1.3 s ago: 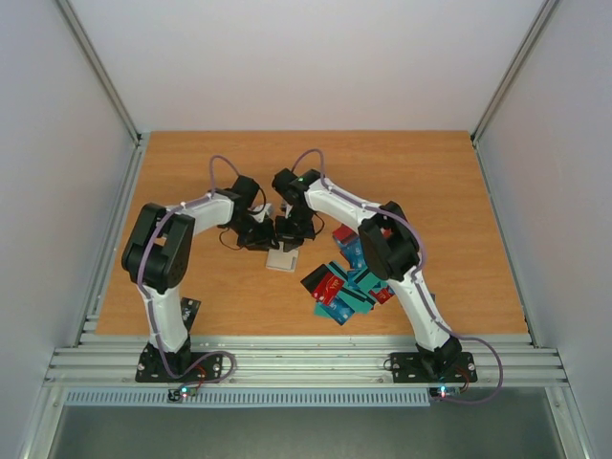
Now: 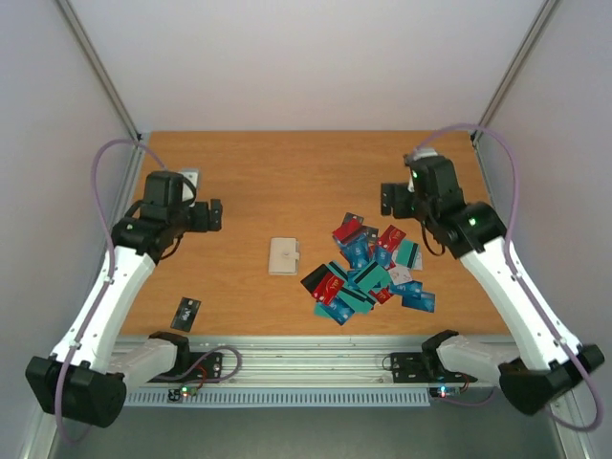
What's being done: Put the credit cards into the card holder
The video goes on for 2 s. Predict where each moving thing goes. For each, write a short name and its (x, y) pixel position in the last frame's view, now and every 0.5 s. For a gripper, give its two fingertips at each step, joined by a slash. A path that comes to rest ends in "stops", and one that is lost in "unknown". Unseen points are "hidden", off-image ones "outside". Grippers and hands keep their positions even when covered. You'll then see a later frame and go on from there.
robot's left gripper: (184, 205)/(222, 208) (175, 235)/(209, 233) (178, 214)/(211, 215) (184, 209)/(216, 211) (185, 209)/(217, 211)
robot's right gripper: (383, 199)/(421, 180) (395, 247)/(428, 231) (395, 229)/(426, 217) (396, 212)/(428, 202) (397, 216)/(428, 205)

